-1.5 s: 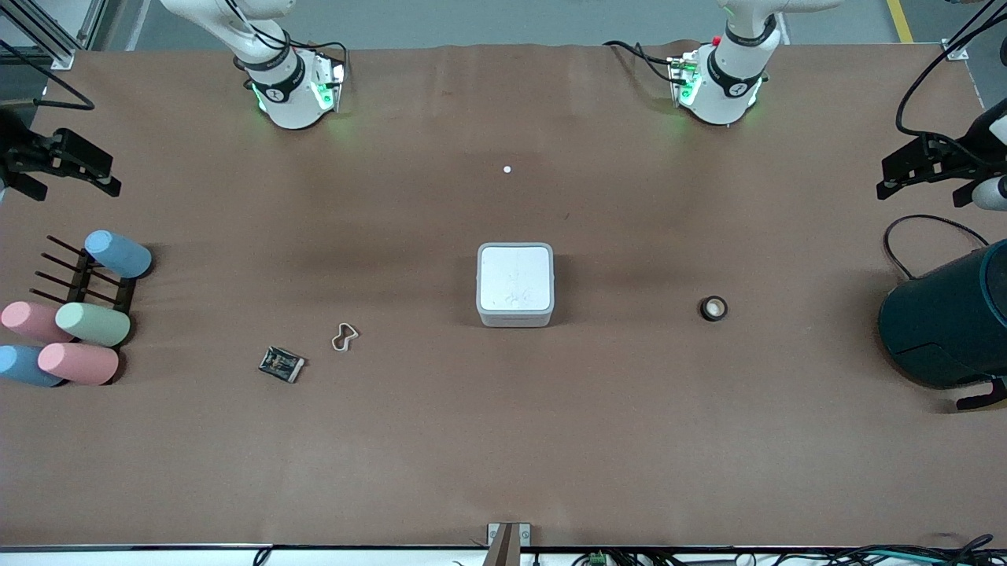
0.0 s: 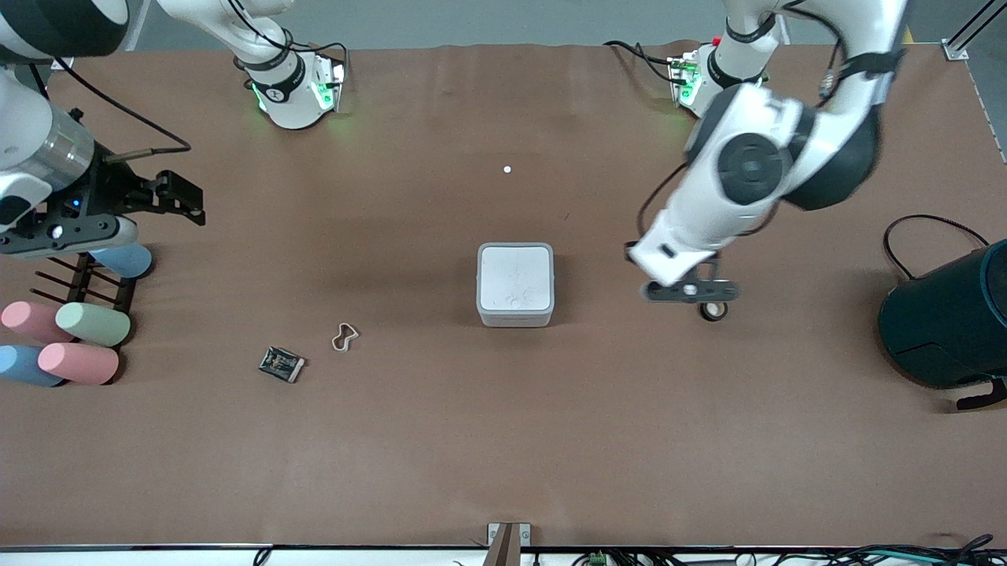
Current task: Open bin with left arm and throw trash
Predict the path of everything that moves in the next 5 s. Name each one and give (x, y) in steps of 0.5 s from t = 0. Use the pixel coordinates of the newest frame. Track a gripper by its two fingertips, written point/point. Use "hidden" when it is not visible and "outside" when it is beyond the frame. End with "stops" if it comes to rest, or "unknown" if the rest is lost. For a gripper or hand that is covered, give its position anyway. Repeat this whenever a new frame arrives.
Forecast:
robot's left gripper: (652, 268)/(654, 268) (573, 282)/(574, 282) (529, 279)/(529, 279) (518, 285)/(518, 285) (522, 290)/(523, 290) (607, 299)/(607, 299) (715, 344)/(731, 344) (705, 329)/(750, 331) (700, 320)/(742, 324) (689, 316)/(728, 320) (689, 316)/(727, 320)
robot's right gripper: (139, 231)/(202, 220) (176, 275)/(235, 266) (273, 321)/(324, 315) (310, 332)/(357, 328) (308, 335)/(351, 334) (319, 334)/(360, 334) (334, 332)/(373, 331) (331, 334)/(365, 334) (337, 336)/(363, 335) (343, 337)/(350, 337) (347, 333)/(353, 333)

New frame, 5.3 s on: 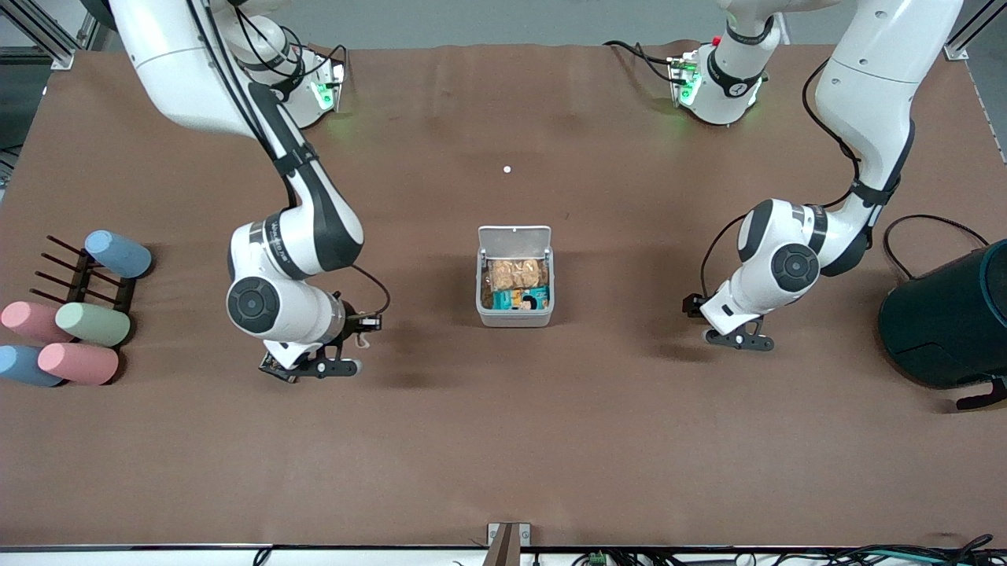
white looped band: (362, 336) (424, 314) (487, 292) (527, 279) (529, 281) (530, 284) (530, 285) (530, 285) hidden hidden hidden
robot's left gripper: (692, 314)/(728, 319) (709, 311)/(731, 314) (720, 315)/(744, 319) (759, 311)/(788, 315) (768, 307)/(799, 311) (683, 288)/(713, 290) (547, 254)/(575, 253) (520, 256)/(546, 255) (510, 263)/(535, 263) (501, 268)/(532, 269) (507, 282)/(554, 282)
robot's right gripper: (363, 327)/(369, 327) (435, 309)/(441, 309) (496, 279)/(502, 279) (513, 276)/(529, 276) (487, 293)/(520, 293) (387, 329)/(423, 321) (341, 346)/(379, 333) (290, 390)/(327, 359) (267, 402)/(293, 363) (262, 397)/(283, 358) (273, 394)/(291, 355)

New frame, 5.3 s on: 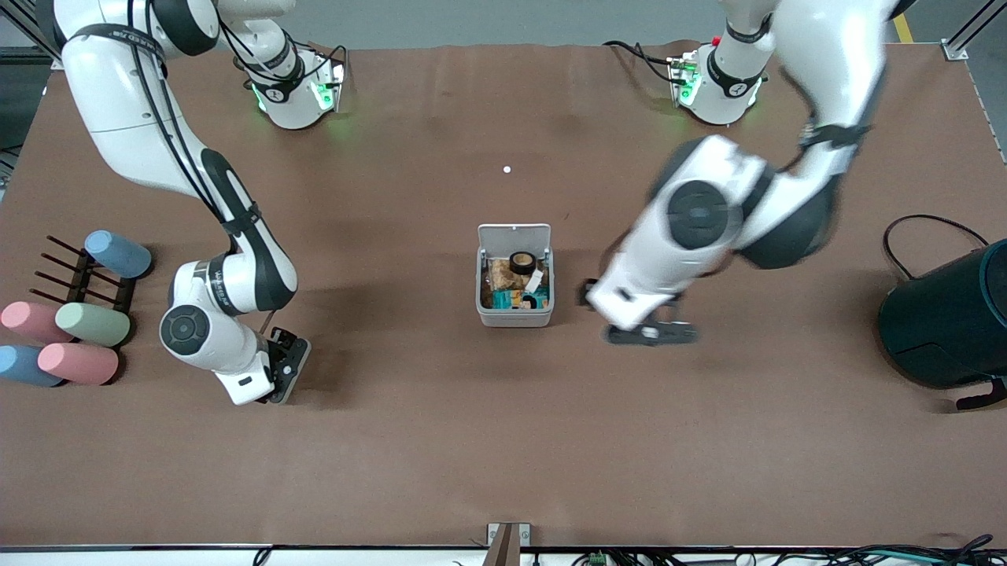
small black packet: hidden hidden (297, 360) (345, 351) (402, 331) (458, 310) (473, 288) (511, 273) (512, 272) (504, 270) (499, 269)
robot's left gripper: (593, 306)/(645, 305) (773, 307)/(835, 302) (860, 283)/(924, 277) (881, 273)/(945, 271) (888, 265)/(951, 266) (884, 268)/(947, 268) (858, 257)/(925, 255) (881, 226)/(952, 221) (881, 198)/(950, 193) (873, 193)/(943, 189) (874, 188)/(946, 190)
robot's right gripper: (277, 390)/(294, 355) (282, 381)/(292, 361) (295, 372)/(303, 358) (349, 357)/(358, 344) (410, 336)/(422, 325) (455, 311)/(470, 305) (461, 296)/(478, 292) (495, 271)/(512, 268) (484, 274)/(524, 266) (454, 301)/(497, 290) (383, 334)/(427, 320)

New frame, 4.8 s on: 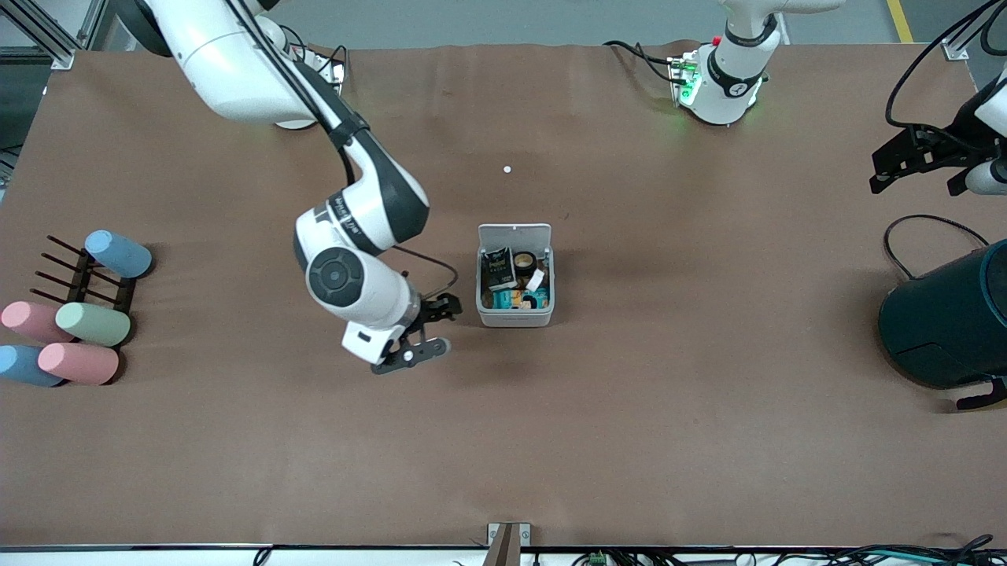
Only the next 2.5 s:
robot's left gripper: (874, 189)/(945, 191) (867, 187)/(937, 191) (869, 188)/(937, 192) (846, 198)/(913, 201) (859, 200)/(926, 202) (865, 199)/(933, 201)
robot's right gripper: (410, 330)/(453, 315) (326, 338)/(372, 324) (203, 326)/(258, 316) (83, 267)/(150, 263) (8, 199)/(83, 200) (26, 208)/(97, 210)

